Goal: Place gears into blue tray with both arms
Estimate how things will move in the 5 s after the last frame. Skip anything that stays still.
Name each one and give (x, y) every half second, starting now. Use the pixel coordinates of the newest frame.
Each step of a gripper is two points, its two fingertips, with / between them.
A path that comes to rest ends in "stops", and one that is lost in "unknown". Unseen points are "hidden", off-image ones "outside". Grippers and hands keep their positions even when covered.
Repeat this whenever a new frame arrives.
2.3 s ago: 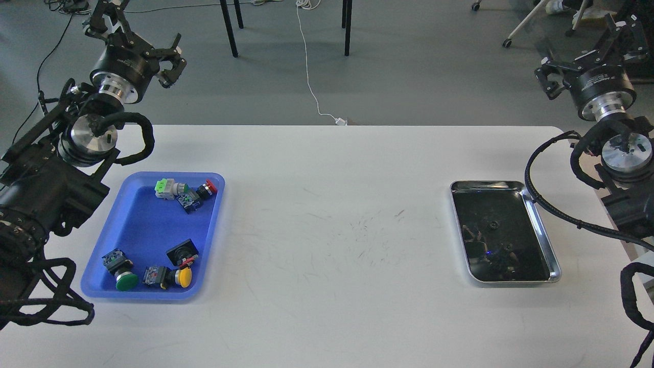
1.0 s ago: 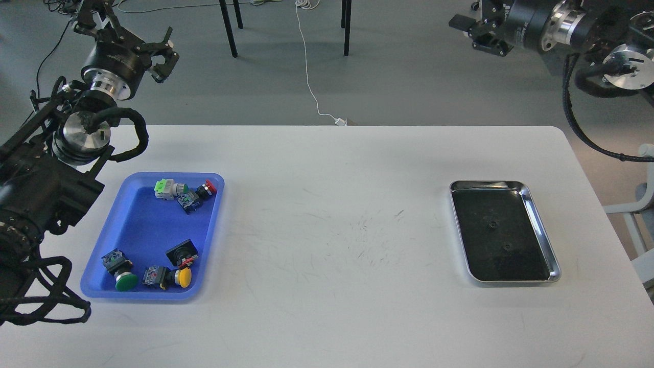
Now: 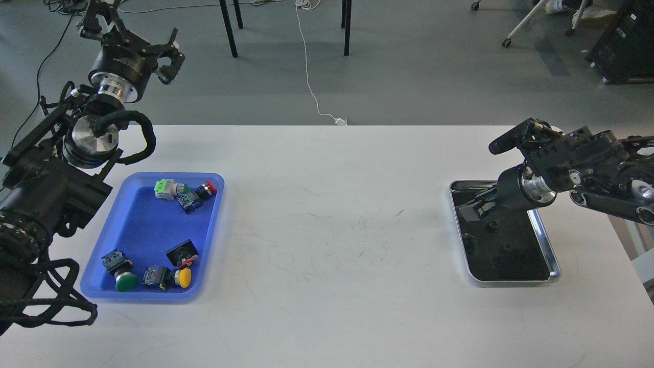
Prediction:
small black gear: (494, 224) (494, 224) (493, 224) (490, 212) (443, 202) (347, 215) (327, 251) (325, 243) stops
robot's left gripper: outside/(171, 30) (122, 0)/(171, 31) outside/(169, 30) (120, 2)/(169, 33) (122, 0)/(171, 32) outside/(174, 32) (131, 2)/(179, 34) outside/(170, 31) outside/(204, 28) (301, 30)/(298, 77) (386, 176)/(354, 159)
robot's right gripper: (459, 212)/(478, 199) (476, 217)/(496, 206) (485, 225)/(499, 218) (494, 225)/(501, 222) (453, 190)/(458, 188) (330, 224)/(334, 221) (322, 252)/(331, 246) (315, 246)/(337, 231) (351, 78)/(374, 98) outside/(492, 27) (615, 2)/(554, 38)

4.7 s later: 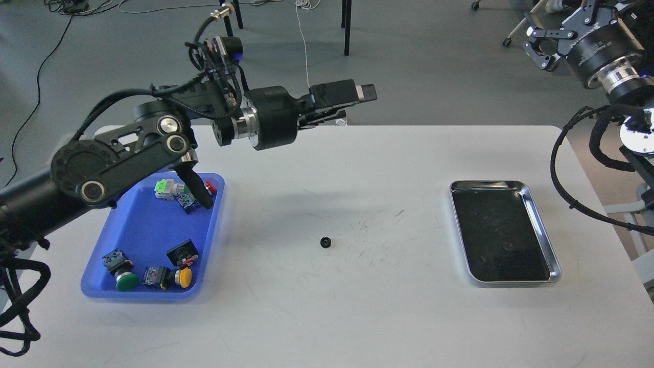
small black gear: (325, 242) (325, 242) (325, 242) (325, 242) (325, 242) hidden hidden hidden hidden (148, 227) (148, 227)
robot's left gripper: (379, 101)/(349, 116) (368, 226)/(345, 198) (338, 248)/(327, 229) (335, 247)/(329, 237) (331, 245)/(328, 242) (244, 194)/(240, 190) (158, 217)/(152, 213) (165, 225)/(137, 211) (161, 62)/(149, 91) outside/(183, 20) outside/(177, 33)
robot's right gripper: outside/(538, 6) (587, 56)/(532, 86) (580, 66)/(525, 94) (584, 60)/(527, 88) (589, 55)/(531, 82) (595, 45)/(535, 73) (588, 46)/(528, 73) (587, 45)/(528, 73) (626, 0)/(564, 44) outside/(534, 28) (456, 136)/(487, 140)

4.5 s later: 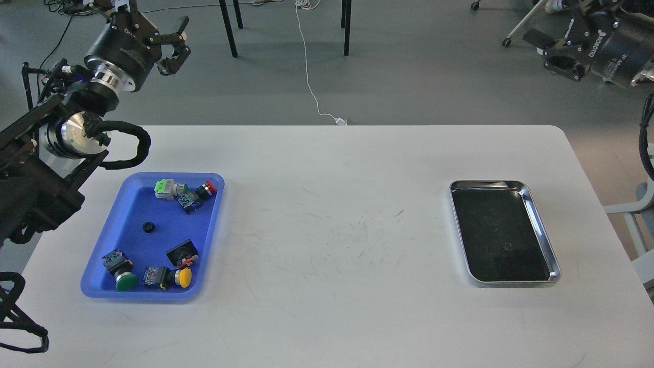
small black gear: (508, 247) (508, 247) (508, 247) hidden hidden hidden (429, 220) (349, 249) stops
robot's left gripper: outside/(181, 17) outside/(177, 34) outside/(169, 32) (120, 3)/(169, 39) (123, 6)/(171, 41) (120, 4)/(169, 39) (112, 1)/(161, 37) outside/(156, 32) outside/(150, 29) outside/(143, 13) (298, 48)/(285, 73)
robot's right gripper: outside/(527, 32) (459, 151)/(490, 151) (498, 239)/(522, 228) (494, 252)/(513, 243) (488, 256)/(501, 250) (490, 251)/(497, 248) (425, 219)/(431, 215) (346, 251)/(352, 246) (338, 258)/(355, 242) (360, 123)/(387, 127) (491, 9)/(485, 51)

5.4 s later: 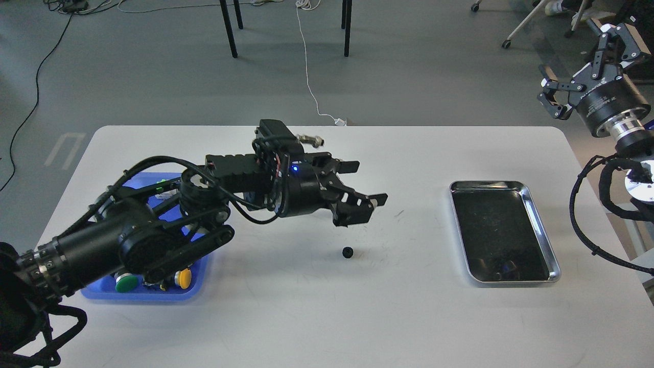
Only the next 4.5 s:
small black gear: (347, 251) (347, 251) (347, 251) (347, 251) (341, 249) (272, 209) (192, 218) (186, 224) stops
robot's left gripper: (385, 180)/(358, 158) (374, 242)/(355, 212) (372, 261)/(360, 238) (362, 259)/(352, 244) (345, 250)/(342, 247) (277, 191)/(274, 187) (197, 219)/(188, 211) (195, 220)/(172, 202) (191, 62)/(173, 85) (176, 15)/(197, 57)
robot's right gripper: (584, 19)/(540, 62) (591, 78)/(540, 105) (583, 87)/(532, 113) (583, 87)/(531, 112) (585, 86)/(532, 112) (589, 84)/(536, 110) (582, 84)/(530, 110) (586, 84)/(533, 110) (621, 21)/(560, 50) (594, 17)/(538, 46)

